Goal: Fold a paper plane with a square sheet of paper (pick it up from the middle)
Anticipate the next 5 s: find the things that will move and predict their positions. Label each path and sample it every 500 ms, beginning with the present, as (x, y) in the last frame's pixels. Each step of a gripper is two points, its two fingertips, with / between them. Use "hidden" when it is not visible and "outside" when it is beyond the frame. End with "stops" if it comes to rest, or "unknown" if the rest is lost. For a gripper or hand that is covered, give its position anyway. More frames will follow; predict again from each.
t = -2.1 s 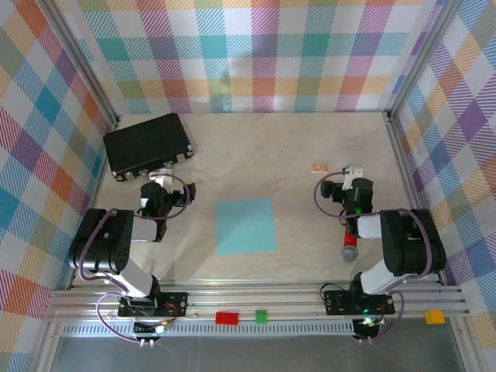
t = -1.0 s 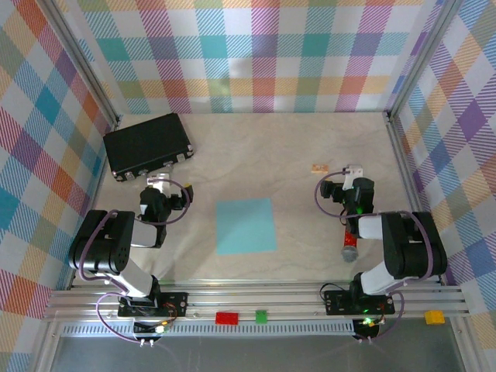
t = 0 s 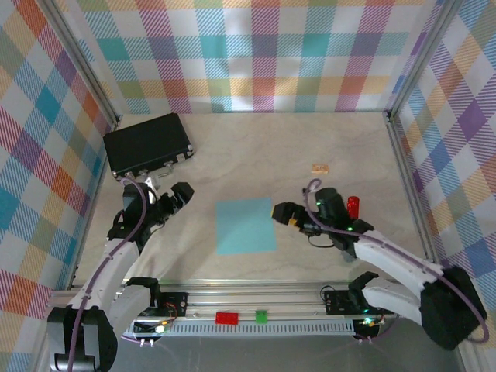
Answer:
robot's left gripper: (175, 203)/(191, 189) (181, 218)/(196, 203) (185, 216)/(202, 202) (200, 216)/(225, 210) (219, 217)/(245, 218) (222, 220)/(248, 223) stops
robot's right gripper: (272, 213)/(289, 220) (241, 224)/(261, 232) (235, 224)/(253, 234) (249, 212)/(270, 224) (274, 215)/(296, 228) (277, 220)/(299, 233) (279, 223)/(301, 237) (278, 225)/(300, 238) (279, 226)/(300, 240) stops

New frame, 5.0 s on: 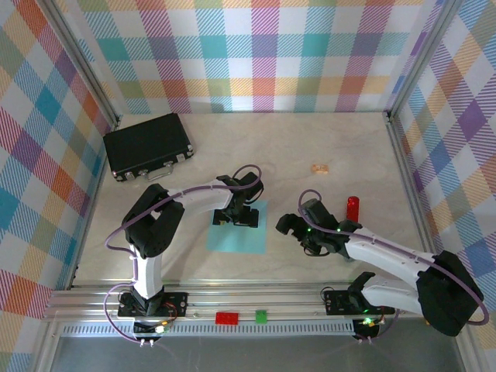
light blue paper sheet: (237, 226) (237, 225) (242, 221) (253, 215) (259, 218) (254, 224) (250, 224) (246, 226) stops
robot's left gripper: (224, 223)/(249, 226) (227, 222)/(247, 225) (236, 217)/(247, 217) (246, 210)/(255, 207) (250, 217)/(257, 213) (241, 223)/(252, 219) (232, 222)/(245, 219) (228, 223)/(239, 222) stops
robot's right gripper: (280, 228)/(301, 242) (282, 230)/(303, 244) (285, 229)/(307, 244) (289, 227)/(310, 242) (289, 224)/(310, 238) (281, 226)/(303, 239) (276, 227)/(297, 239) (271, 228)/(292, 240) stops

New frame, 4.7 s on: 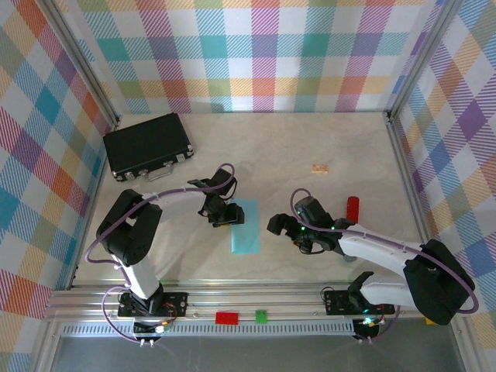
robot's right gripper: (270, 229)/(290, 240) (270, 228)/(290, 240) (270, 229)/(291, 241) (269, 229)/(289, 240) (260, 225)/(272, 231) (259, 227)/(270, 233) (259, 224)/(267, 229) (255, 224)/(257, 226) (249, 226)/(249, 226) (246, 222)/(246, 222) (249, 227)/(249, 227)

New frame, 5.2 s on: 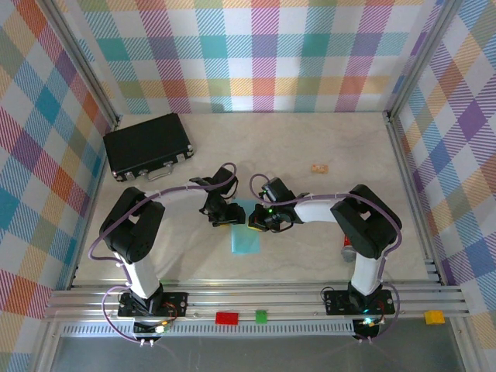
robot's left gripper: (227, 225)/(240, 224) (227, 220)/(241, 219) (239, 214)/(239, 214) (247, 215)/(247, 215) (247, 217)/(247, 217) (242, 226)/(242, 226) (244, 217)/(244, 217) (242, 219)/(242, 219) (241, 214)/(241, 214) (240, 213)/(240, 212) (235, 205)/(235, 205)

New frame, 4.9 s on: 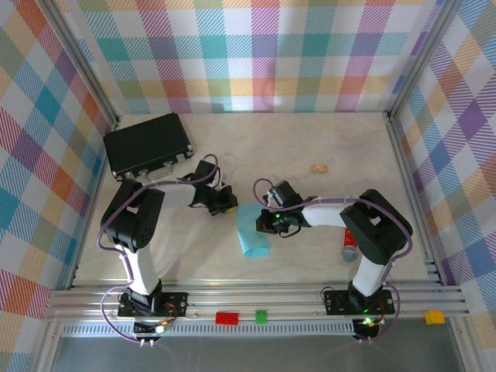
robot's left gripper: (236, 206)/(236, 206) (230, 198)/(230, 198) (243, 218)/(244, 218) (241, 233)/(241, 233) (241, 229)/(241, 229) (241, 238)/(241, 238) (240, 237)/(240, 237) (242, 243)/(242, 243) (241, 240)/(241, 240) (245, 249)/(245, 249) (238, 254)/(238, 254)

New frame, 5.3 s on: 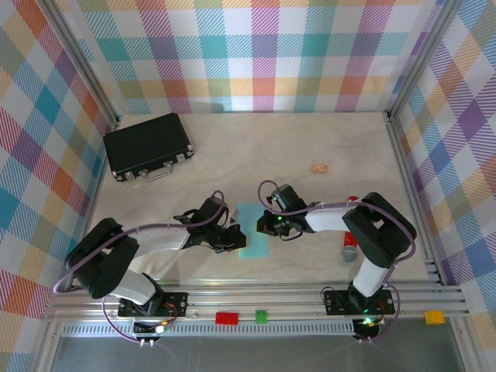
robot's left gripper: (247, 246)/(247, 246) (241, 257)/(241, 257) (241, 251)/(241, 251) (250, 248)/(250, 248) (237, 258)/(238, 258) (234, 225)/(234, 225) (233, 226)/(234, 226) (229, 227)/(231, 226) (228, 220)/(232, 219) (229, 218)/(232, 217) (242, 219)/(243, 218)
robot's right gripper: (258, 231)/(258, 231) (258, 231)/(258, 231) (258, 231)/(259, 232) (259, 232)/(259, 232) (258, 232)/(259, 232) (258, 231)/(258, 231) (259, 231)/(260, 231) (271, 219)/(279, 221) (282, 214)/(294, 218) (284, 215)/(293, 218) (280, 229)/(286, 231)

